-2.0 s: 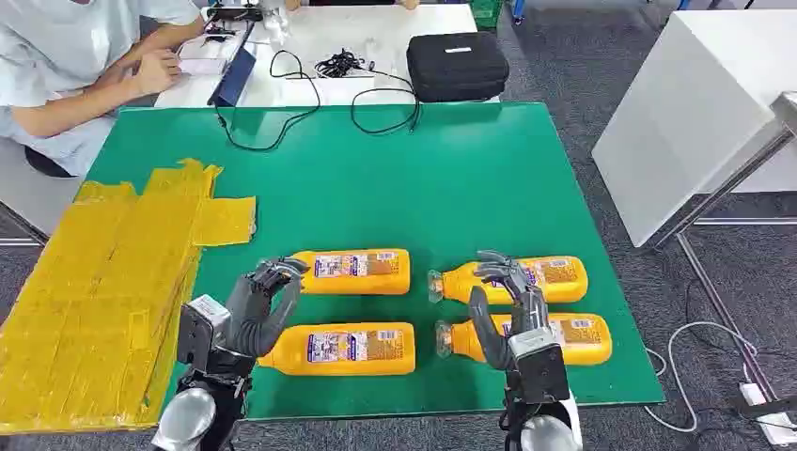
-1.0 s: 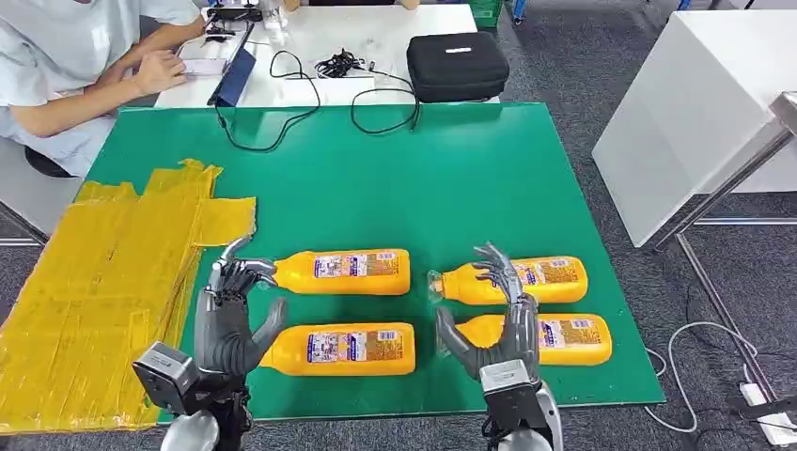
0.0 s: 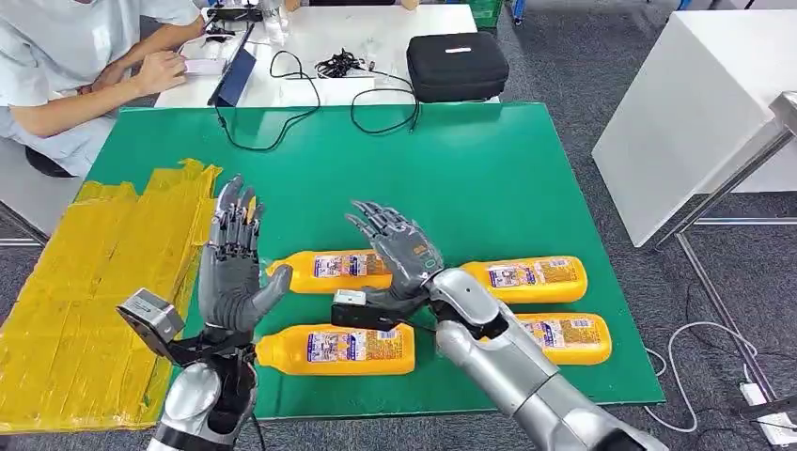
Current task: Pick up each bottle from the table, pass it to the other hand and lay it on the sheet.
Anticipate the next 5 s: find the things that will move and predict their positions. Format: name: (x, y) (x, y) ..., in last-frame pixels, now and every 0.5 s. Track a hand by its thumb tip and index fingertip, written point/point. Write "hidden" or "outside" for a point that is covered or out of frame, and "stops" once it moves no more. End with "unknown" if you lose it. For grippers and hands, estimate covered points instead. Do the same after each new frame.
left robot hand: (286, 268)/(260, 206) (291, 263)/(268, 204) (301, 259)/(281, 200) (312, 259)/(294, 198) (316, 260)/(301, 200) (319, 262)/(303, 201) (320, 262)/(305, 202) (323, 262)/(308, 204) (323, 260)/(308, 202) stops
right robot hand: (352, 297)/(346, 216) (355, 292)/(353, 227) (370, 287)/(376, 237) (377, 290)/(382, 245) (377, 296)/(375, 246) (377, 297)/(375, 245) (373, 297)/(372, 242) (356, 300)/(353, 243) (353, 299)/(350, 241) (349, 303)/(345, 246) (350, 306)/(341, 258)
human hand on the left: (176, 55)/(188, 62) (183, 72)/(206, 74) (184, 72)/(209, 73) (188, 72)/(214, 74) (190, 73)/(217, 75) (186, 74)/(208, 85) (186, 75)/(209, 87) (183, 72)/(204, 85) stops

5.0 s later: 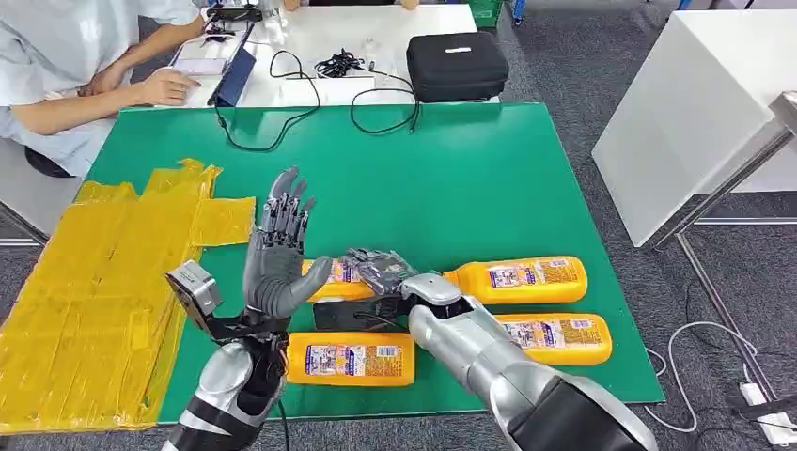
orange bottle: (339, 279) (341, 280) (345, 279) (350, 276) (349, 267) (349, 229) (380, 190) (455, 176) (455, 178) (350, 209) (305, 217)
left robot hand: (326, 260)/(313, 201) (331, 261)/(317, 201) (333, 260)/(319, 201) (335, 258)/(320, 202) (335, 260)/(318, 204) (331, 265)/(312, 210) (322, 270)/(302, 214) (312, 269)/(290, 212) (307, 267)/(288, 208) (308, 264)/(295, 200) (303, 259)/(283, 197)
right robot hand: (350, 306)/(341, 258) (353, 306)/(344, 260) (358, 305)/(349, 258) (363, 303)/(356, 254) (369, 295)/(363, 247) (374, 267)/(373, 216) (392, 241)/(408, 187) (436, 235)/(478, 189) (432, 242)/(483, 193) (364, 272)/(387, 207) (332, 277)/(347, 208)
human hand on the left: (179, 71)/(199, 83) (178, 71)/(197, 83) (177, 68)/(196, 77) (176, 62)/(195, 68) (170, 54)/(184, 64) stops

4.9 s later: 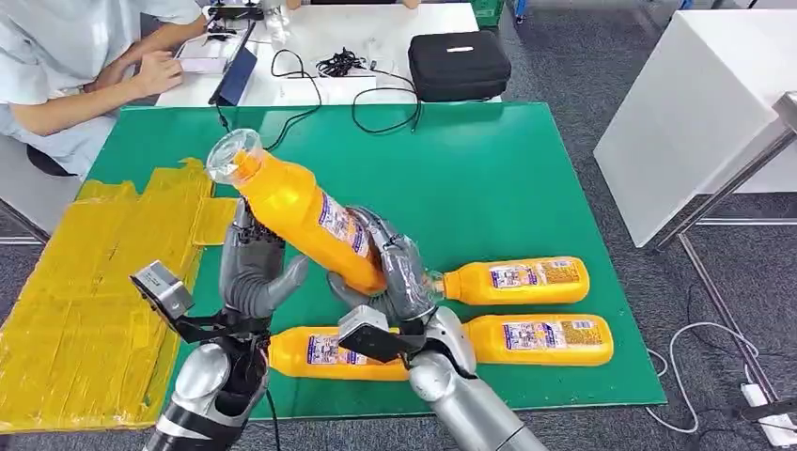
orange bottle: (305, 217) (303, 219) (296, 221) (290, 223) (262, 221) (219, 216) (175, 210) (129, 200) (140, 207) (175, 227) (179, 234)
left robot hand: (303, 259)/(284, 197) (303, 259)/(281, 197) (304, 247)/(289, 193) (306, 235)/(296, 189) (282, 232)/(275, 183) (243, 234)/(236, 176) (203, 236)/(197, 170) (167, 225)/(169, 165) (174, 225)/(180, 171) (200, 237)/(207, 192) (224, 234)/(218, 182)
right robot hand: (333, 277)/(349, 208) (327, 278)/(342, 209) (309, 308)/(313, 240) (290, 338)/(283, 271) (314, 342)/(314, 269) (366, 329)/(386, 246) (419, 316)/(457, 223) (470, 304)/(516, 221) (478, 301)/(520, 225) (465, 303)/(504, 229) (451, 308)/(490, 227)

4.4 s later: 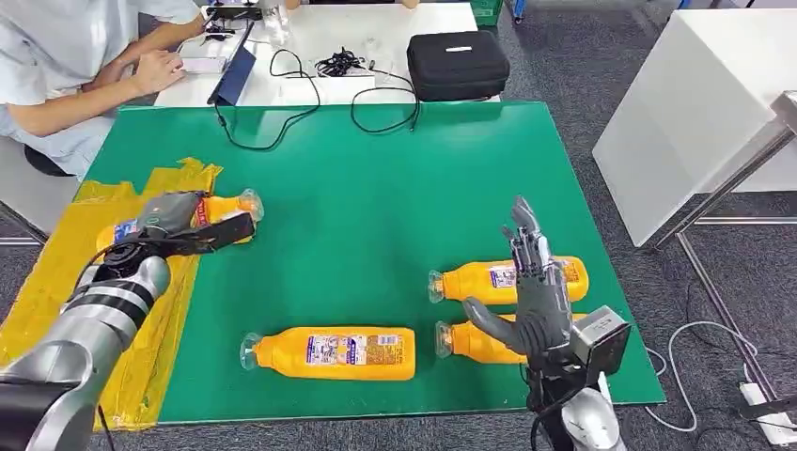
orange bottle: (174, 225) (178, 233) (182, 240) (184, 245) (184, 245) (184, 245) (184, 245) (184, 245) (184, 245) (180, 202) (161, 141)
left robot hand: (196, 238)/(204, 194) (220, 235)/(216, 184) (244, 232)/(227, 174) (259, 218)/(230, 150) (262, 223)/(232, 146) (267, 228)/(241, 151) (280, 229)/(256, 153) (283, 230)/(261, 158) (280, 234)/(257, 164) (273, 242)/(247, 175) (269, 251)/(241, 186)
right robot hand: (468, 301)/(507, 229) (454, 307)/(493, 227) (439, 313)/(478, 226) (421, 321)/(460, 228) (385, 326)/(394, 236) (356, 326)/(357, 243) (319, 352)/(306, 276) (305, 376)/(280, 308) (324, 380)/(306, 310) (339, 385)/(323, 316) (352, 389)/(339, 320)
human hand on the left: (171, 52)/(183, 62) (171, 53)/(184, 63) (171, 53)/(184, 63) (172, 54)/(184, 64) (170, 53)/(182, 62) (169, 52)/(182, 62) (169, 51)/(182, 61) (178, 56)/(197, 60) (173, 51)/(188, 57) (167, 131)/(175, 163) (157, 146)/(175, 179)

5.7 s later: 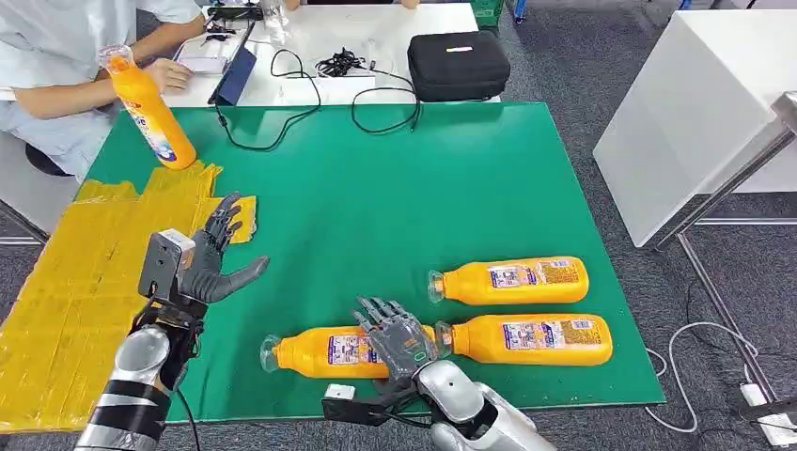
orange bottle: (354, 353) (360, 343) (364, 338) (369, 333) (370, 253) (467, 187) (508, 183) (458, 187) (336, 235) (316, 237) (311, 237)
left robot hand: (267, 259)/(238, 196) (267, 259)/(238, 196) (267, 259)/(238, 193) (265, 258)/(238, 192) (278, 253)/(247, 184) (289, 235)/(258, 168) (316, 258)/(323, 177) (325, 267)/(335, 178) (325, 267)/(341, 169) (311, 268)/(335, 169) (309, 269)/(333, 172)
right robot hand: (369, 386)/(356, 313) (376, 376)/(357, 313) (377, 370)/(359, 310) (380, 364)/(365, 305) (377, 297)/(398, 234) (436, 237)/(498, 191) (466, 235)/(543, 194) (435, 239)/(493, 186) (342, 285)/(371, 217) (324, 287)/(349, 219) (319, 289)/(341, 221)

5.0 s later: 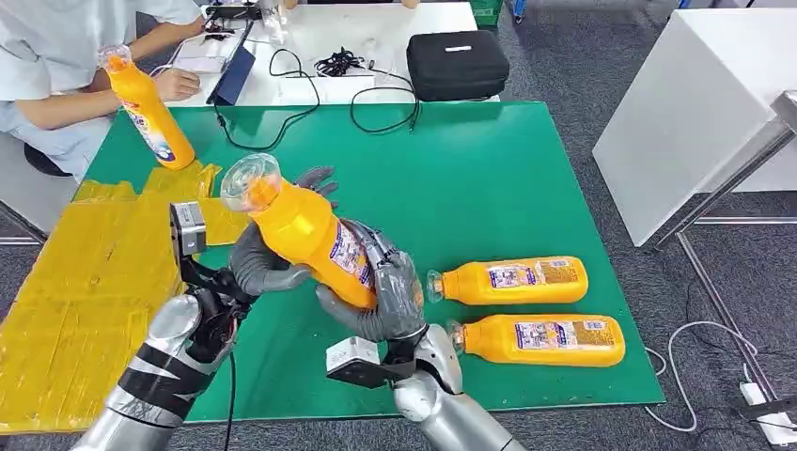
orange bottle: (311, 237) (304, 241) (298, 245) (293, 245) (281, 231) (247, 201) (219, 202) (195, 223) (172, 244) stops
left robot hand: (309, 269)/(333, 172) (306, 271)/(327, 186) (302, 272)/(319, 215) (299, 271)/(314, 217) (292, 254)/(295, 200) (275, 221)/(240, 166) (252, 219)/(213, 164) (226, 237)/(204, 185) (199, 254)/(195, 205) (207, 258)/(188, 190) (214, 262)/(197, 199)
right robot hand: (319, 289)/(341, 221) (314, 293)/(332, 223) (308, 297)/(326, 227) (305, 304)/(325, 230) (306, 324)/(342, 231) (328, 311)/(381, 221) (372, 307)/(439, 219) (431, 308)/(509, 222) (490, 309)/(579, 225) (498, 302)/(587, 222) (494, 298)/(580, 218)
human hand on the left: (184, 71)/(201, 80) (184, 71)/(201, 80) (184, 71)/(201, 80) (184, 71)/(201, 80) (184, 71)/(201, 80) (185, 71)/(201, 80) (185, 71)/(201, 80) (185, 71)/(201, 80) (184, 71)/(201, 80) (163, 69)/(178, 79) (77, 62)/(88, 75)

